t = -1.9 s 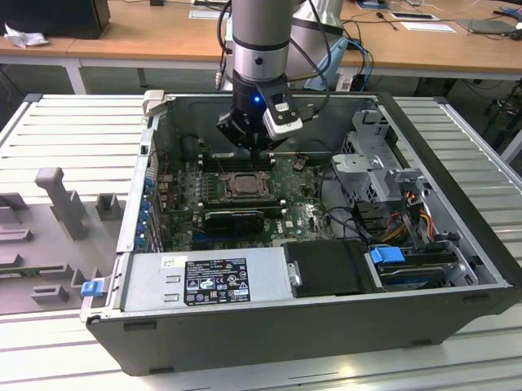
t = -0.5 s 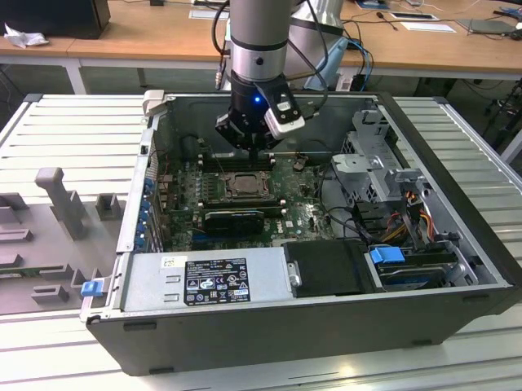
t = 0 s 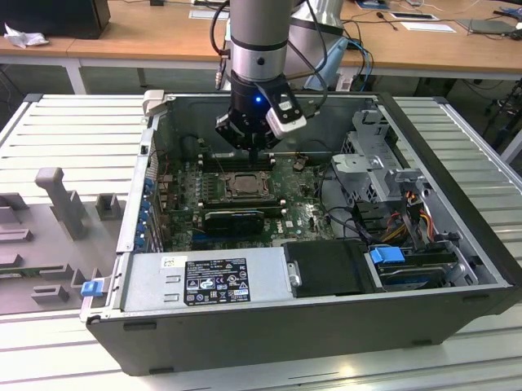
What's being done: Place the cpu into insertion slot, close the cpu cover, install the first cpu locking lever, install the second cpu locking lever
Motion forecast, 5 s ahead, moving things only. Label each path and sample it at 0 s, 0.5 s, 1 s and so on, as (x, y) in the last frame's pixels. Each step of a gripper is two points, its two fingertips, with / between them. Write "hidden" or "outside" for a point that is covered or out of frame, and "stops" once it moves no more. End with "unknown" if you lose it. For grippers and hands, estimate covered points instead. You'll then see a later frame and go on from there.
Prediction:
gripper: (253, 165)/(253, 165) (253, 165)/(252, 165) (253, 165)/(252, 165) (252, 165)/(252, 165) (250, 165)/(249, 165) (241, 165)/(240, 165) (238, 164)/(237, 164) (235, 164)/(234, 164) (228, 164)/(228, 164) (218, 164)/(218, 164) (211, 164)/(211, 164)

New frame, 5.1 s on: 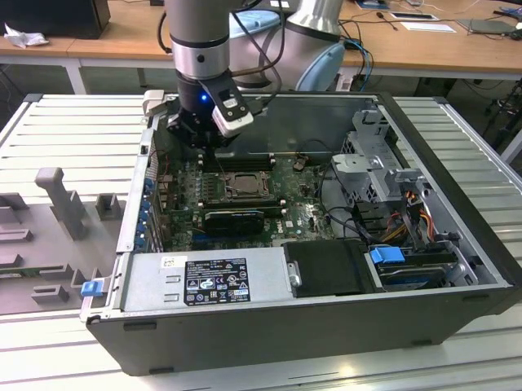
first metal CPU locking lever: (219, 162) (219, 162) (219, 162) (219, 162) (220, 162) (221, 162) (223, 162) (236, 165) (241, 166) stops
gripper: (210, 163)/(210, 163) (206, 160)/(206, 160) (206, 157)/(205, 157) (206, 155)/(205, 155) (206, 153)/(206, 153) (209, 153)/(208, 153) (216, 153)/(215, 153) (229, 153)/(228, 153) (239, 151)/(239, 151) (240, 154)/(240, 154) (244, 158)/(244, 158)

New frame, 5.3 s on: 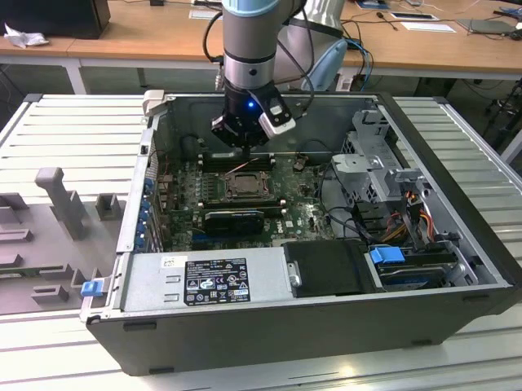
gripper: (245, 160)/(245, 160) (249, 162)/(249, 162) (251, 164)/(251, 164) (252, 164)/(252, 164) (252, 165)/(251, 165) (252, 165)/(251, 165) (252, 166)/(251, 166) (252, 168)/(252, 168) stops

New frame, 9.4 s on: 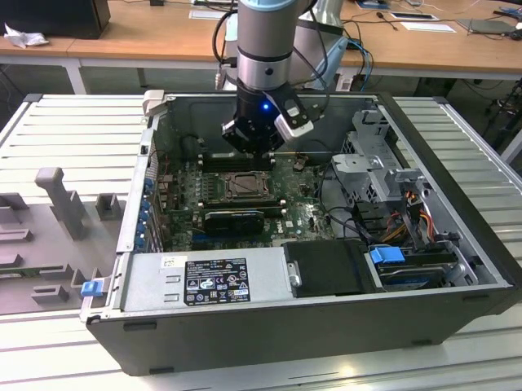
gripper: (256, 167)/(256, 167) (257, 174)/(257, 174) (258, 181)/(258, 181) (257, 186)/(257, 186) (252, 189)/(251, 190) (240, 190)/(240, 190) (236, 192)/(236, 193) (234, 197)/(234, 197) (232, 198)/(231, 198) stops

